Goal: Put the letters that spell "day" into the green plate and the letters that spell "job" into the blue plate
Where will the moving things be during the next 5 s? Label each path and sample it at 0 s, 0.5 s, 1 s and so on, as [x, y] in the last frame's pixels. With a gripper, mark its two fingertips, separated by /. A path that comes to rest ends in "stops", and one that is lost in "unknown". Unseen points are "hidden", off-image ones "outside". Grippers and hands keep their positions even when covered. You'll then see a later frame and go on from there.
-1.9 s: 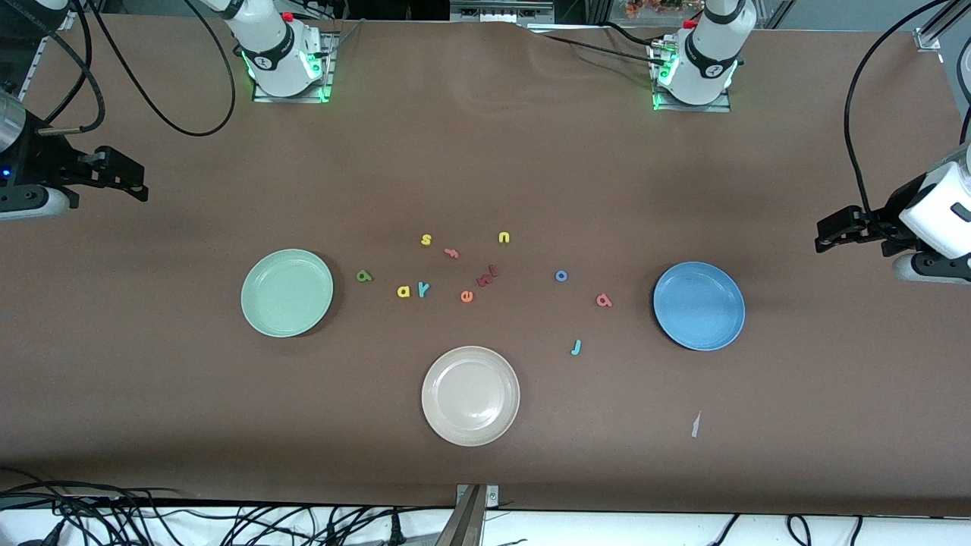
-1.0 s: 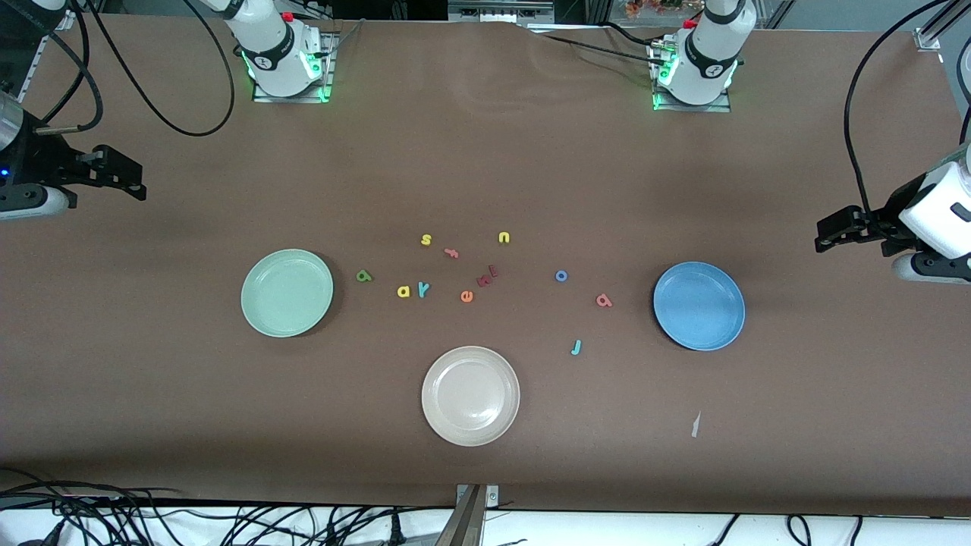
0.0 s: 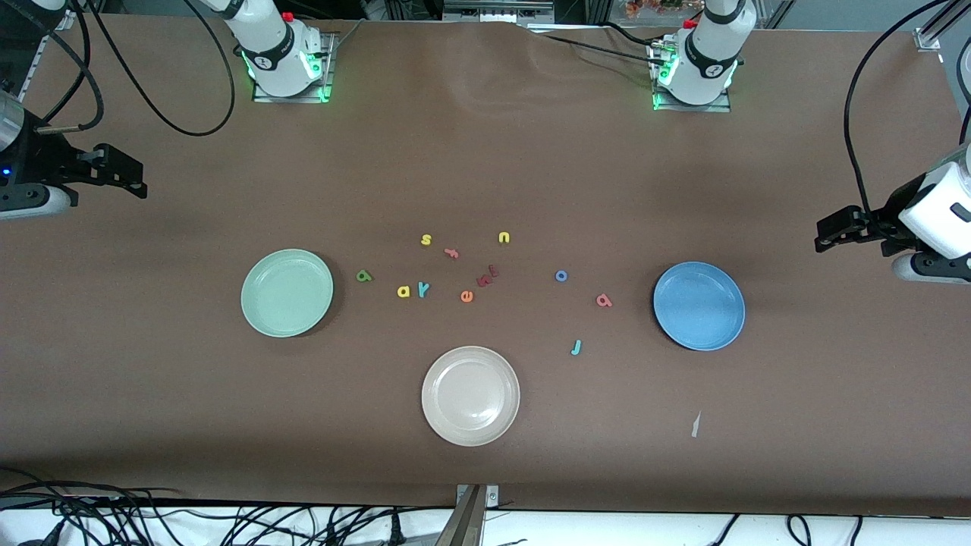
robot's right gripper: [81, 200]/[143, 193] [80, 200]/[143, 193] [68, 196]/[132, 189] [58, 189]/[125, 181] [57, 192]/[123, 185] [78, 205]/[140, 198] stops

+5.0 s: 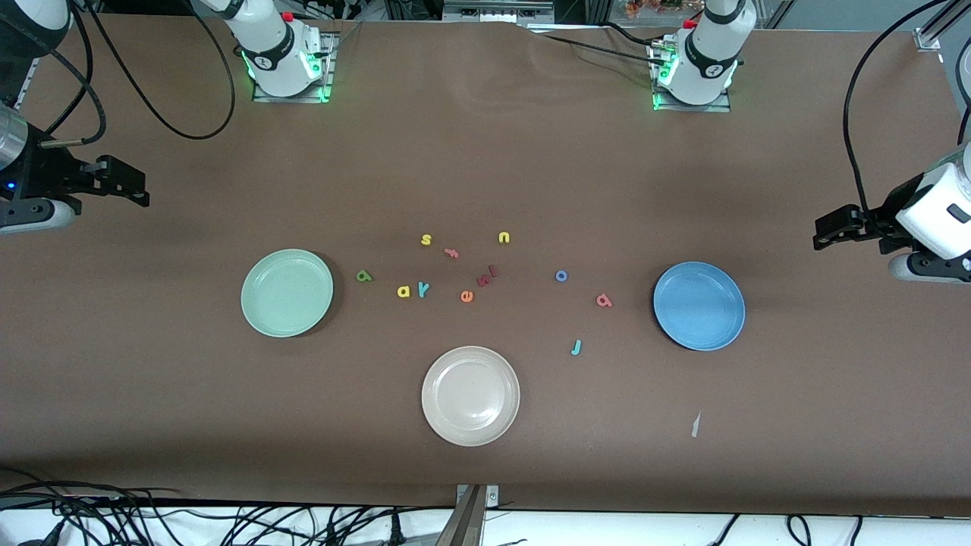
robot's left gripper: [817, 244]/[879, 247] [817, 244]/[879, 247] [814, 242]/[876, 247] [773, 241]/[831, 249] [673, 270]/[722, 271] [617, 290]/[659, 284] [592, 305]/[628, 295] [586, 305]/[619, 295] [591, 305]/[609, 300] [595, 306]/[606, 303] [637, 314]/[650, 312]
robot's right gripper: [84, 209]/[146, 201] [93, 211]/[154, 203] [153, 238]/[210, 233] [261, 269]/[314, 269] [299, 286]/[348, 285] [334, 311]/[377, 310] [344, 303]/[383, 302] [342, 282]/[380, 281] [351, 278]/[381, 277] [357, 279]/[374, 278] [358, 279]/[373, 278]

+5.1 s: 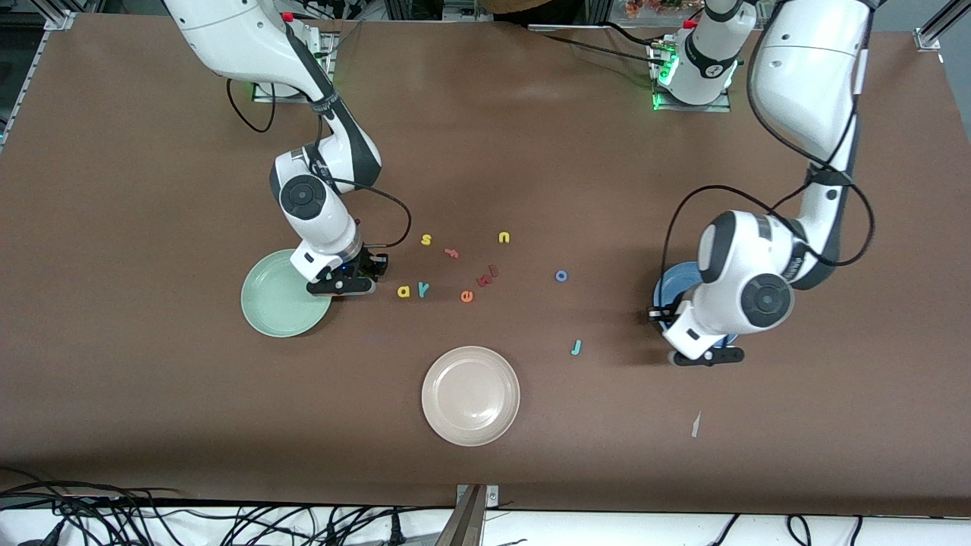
robot's left gripper: [657, 315]/[669, 314] [681, 311]/[707, 313] [631, 297]/[673, 295] [569, 291]/[608, 288] [543, 276]/[581, 272] [547, 277]/[580, 274] [551, 276]/[572, 274] [556, 276]/[567, 275] [572, 282]/[583, 282] [643, 292]/[656, 293] [681, 295]/[708, 300]
robot's right gripper: [358, 279]/[373, 278] [302, 292]/[319, 289] [282, 292]/[316, 287] [343, 289]/[381, 287] [380, 298]/[415, 297] [387, 300]/[419, 299] [386, 300]/[418, 299] [380, 296]/[411, 294] [384, 295]/[405, 294] [389, 294]/[400, 293] [364, 296]/[376, 295]

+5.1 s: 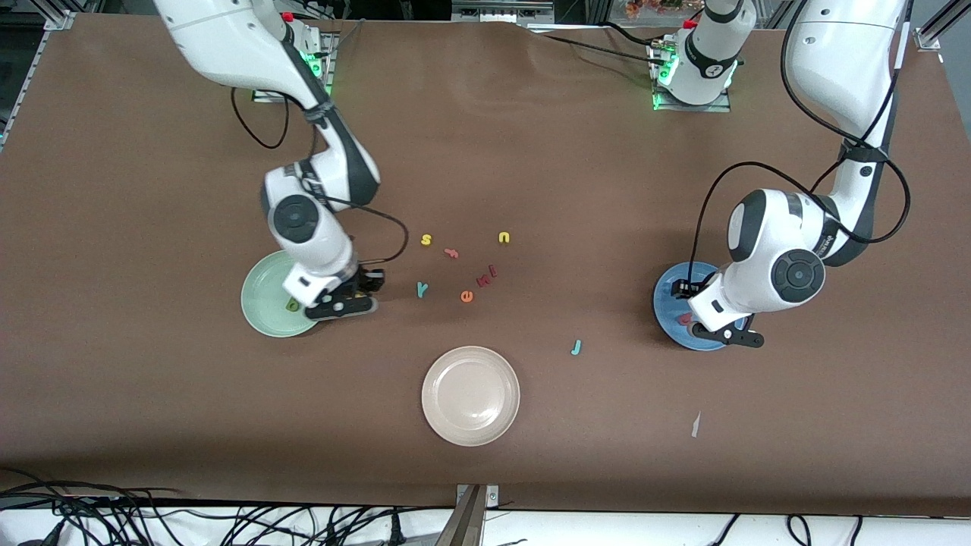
teal letter y: [423, 288] [423, 288] [423, 288] [423, 288] hidden hidden hidden hidden hidden [280, 270] [279, 270]
teal letter j: [577, 347] [577, 347] [577, 347] hidden hidden hidden hidden hidden hidden [681, 299] [681, 299]
robot's left gripper: [679, 295]/[709, 300] [634, 301]/[677, 306] [574, 319]/[615, 329] [561, 337]/[601, 351] [557, 342]/[595, 358] [561, 343]/[590, 355] [572, 351]/[578, 354] [622, 338]/[629, 341] [677, 306]/[683, 308] [694, 300]/[727, 313] [743, 282]/[795, 298]
robot's right gripper: [354, 297]/[366, 295] [285, 294]/[307, 289] [328, 287]/[361, 285] [393, 284]/[424, 288] [410, 286]/[440, 291] [413, 288]/[433, 291] [417, 290]/[428, 291] [367, 298]/[379, 298] [278, 273]/[295, 272] [247, 265]/[294, 263] [200, 244]/[256, 244]

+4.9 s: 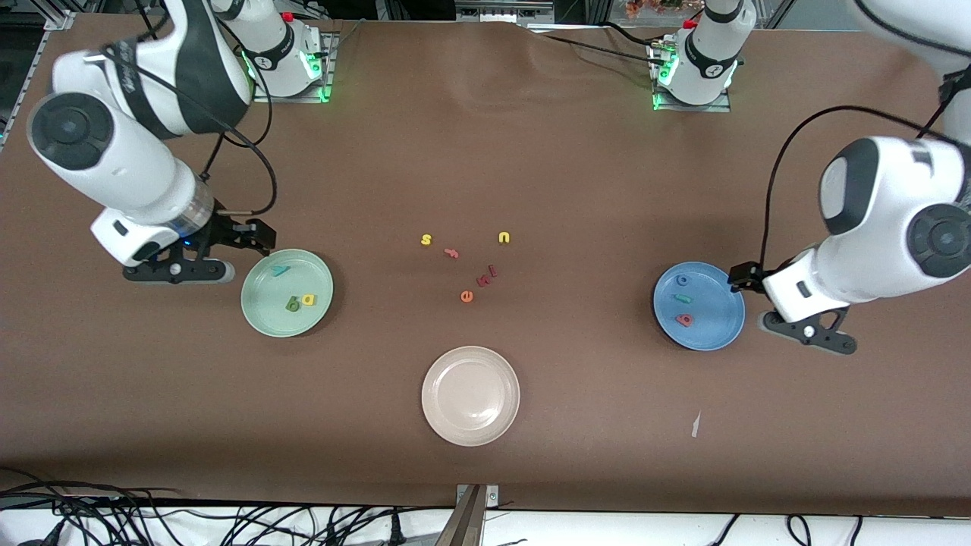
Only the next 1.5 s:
robot's left gripper: [735, 287]/[786, 304] [779, 262]/[838, 276] [795, 244]/[857, 253] [792, 239]/[855, 242]
robot's right gripper: [209, 251]/[263, 251] [129, 224]/[187, 222] [118, 218]/[177, 215] [122, 218]/[181, 215]

